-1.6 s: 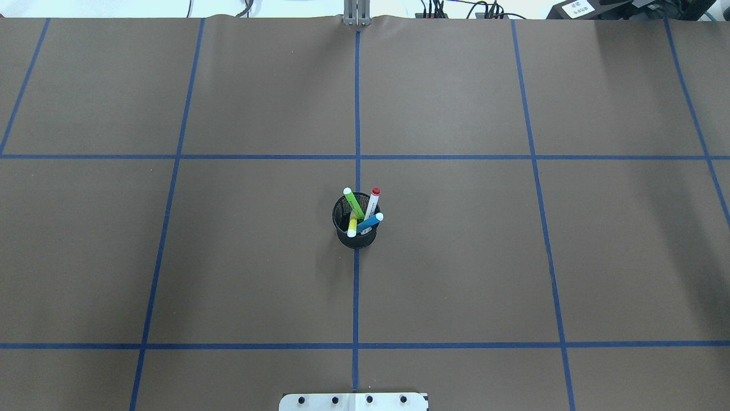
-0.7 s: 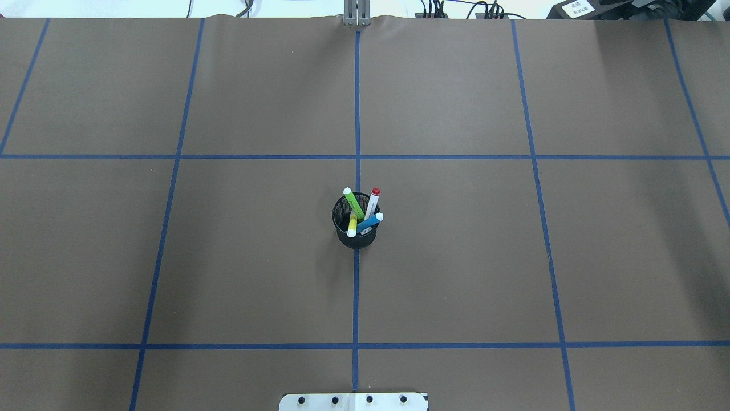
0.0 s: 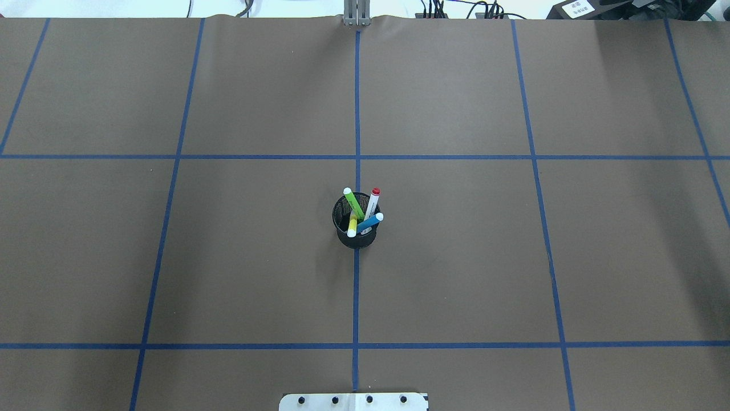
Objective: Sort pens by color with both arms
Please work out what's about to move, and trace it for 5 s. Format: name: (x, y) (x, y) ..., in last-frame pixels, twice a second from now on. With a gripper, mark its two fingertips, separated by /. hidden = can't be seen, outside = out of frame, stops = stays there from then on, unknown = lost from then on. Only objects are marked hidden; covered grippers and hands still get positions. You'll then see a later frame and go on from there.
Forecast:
robot's right gripper: outside outside outside (670, 158)/(709, 163) (553, 150)/(593, 162) (423, 198)/(467, 210) (379, 222)/(422, 229) (370, 216)/(414, 226) (360, 220)/(401, 230) (359, 221)/(388, 229) (368, 215)/(382, 219)

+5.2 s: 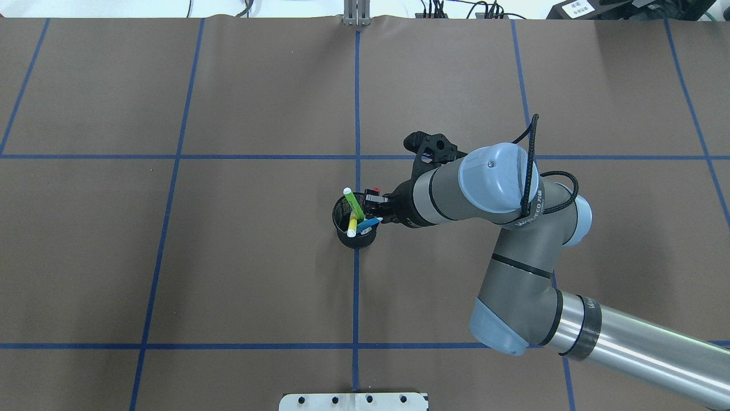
blue pen: (363, 227) (363, 227) (363, 225) (367, 205) (431, 144) (453, 103) (447, 88) (451, 75) (446, 99) (443, 106) (438, 120)
robot's right gripper: (368, 215)/(382, 219) (369, 216)/(383, 220) (371, 215)/(379, 217) (382, 184)/(390, 187) (447, 126)/(455, 131) (466, 90)/(473, 95) (456, 77)/(464, 80) (462, 66)/(470, 69) (448, 94)/(455, 96) (446, 104)/(453, 106) (439, 105)/(457, 109)

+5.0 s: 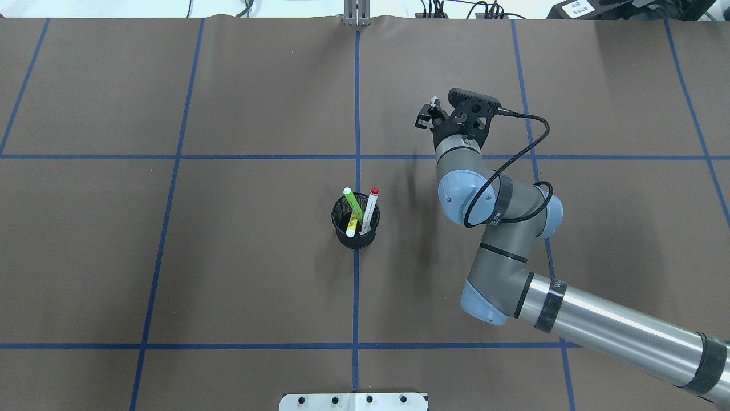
robot's left gripper: outside outside outside/(0, 136) (137, 163)/(192, 150) (266, 164)/(317, 151) (335, 162)/(378, 153) (351, 194)/(391, 186) (360, 201)/(389, 194) (360, 200)/(386, 193) (369, 197)/(377, 195) (357, 185)/(366, 182)
robot's right gripper: (438, 104)/(458, 109) (435, 104)/(463, 112) (460, 106)/(499, 118) (552, 105)/(592, 111) (642, 111)/(680, 115) (660, 127)/(697, 131) (661, 130)/(698, 134) stops

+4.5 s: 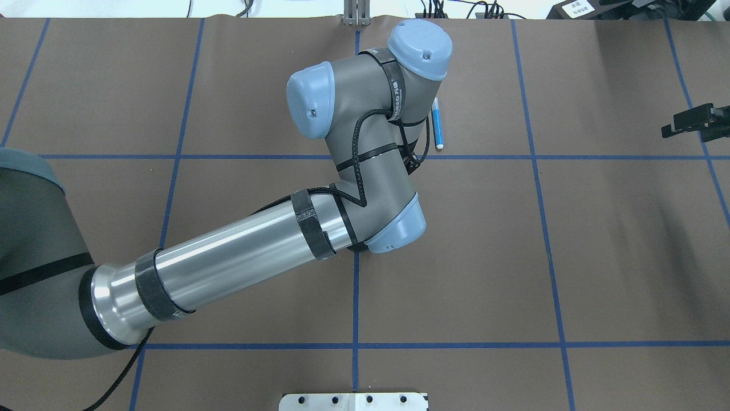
red and white pen: hidden hidden hidden (371, 115) (378, 87) hidden hidden hidden hidden (394, 128) (394, 128)
robot's left gripper: (369, 197)/(377, 195) (357, 184)/(366, 182) (354, 140)/(365, 137) (366, 76)/(375, 74) (366, 60)/(375, 59) (379, 73)/(387, 72) (385, 81)/(393, 80) (386, 86)/(395, 85) (378, 91)/(413, 88) (367, 87)/(411, 84) (259, 96)/(302, 95)
robot's right gripper: (665, 133)/(702, 137) (666, 133)/(703, 137) (666, 130)/(704, 133) (666, 125)/(704, 128) (665, 122)/(703, 124) (665, 118)/(704, 121) (666, 119)/(705, 121) (665, 118)/(704, 121) (662, 113)/(701, 115) (634, 87)/(673, 95) (542, 82)/(577, 102)

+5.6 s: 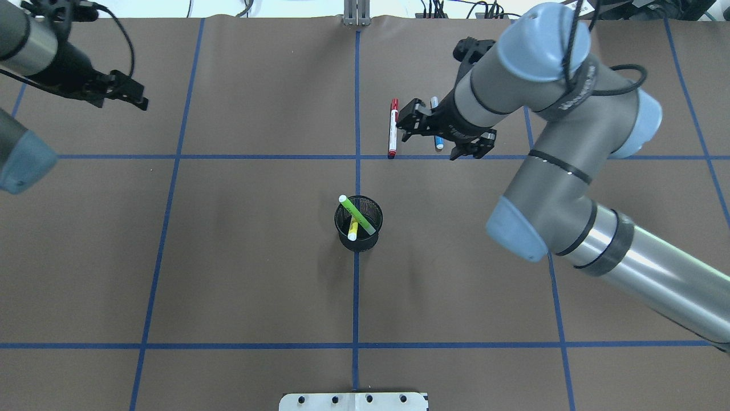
robot's left gripper: (104, 104)/(146, 106) (10, 126)/(47, 131) outside/(34, 135) outside/(30, 135) stops
robot's right gripper: (407, 138)/(451, 155) (333, 170)/(379, 181) (318, 192)/(359, 201) (329, 200)/(355, 205) (331, 200)/(354, 205) (339, 202)/(351, 204) (347, 198)/(356, 200) (356, 175)/(366, 177) (359, 109)/(370, 111) (361, 64)/(371, 67) (351, 60)/(360, 62)

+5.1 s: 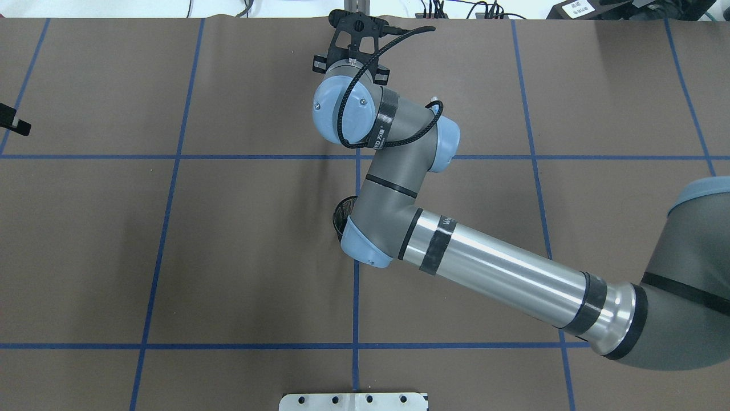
robot's left gripper: outside/(27, 131) outside/(28, 131) outside/(28, 131) outside/(28, 130) (1, 117)/(41, 114) (65, 108)/(107, 95) (206, 157)/(251, 137) (301, 210)/(348, 193) (329, 213)/(380, 207) (336, 205)/(386, 207) (343, 202)/(389, 206)
robot's right gripper: (350, 61)/(359, 63) (349, 86)/(358, 87) (351, 94)/(359, 95) (349, 95)/(371, 98) (344, 92)/(387, 98) (431, 88)/(474, 97) (546, 102)/(588, 111) (583, 110)/(626, 117) stops

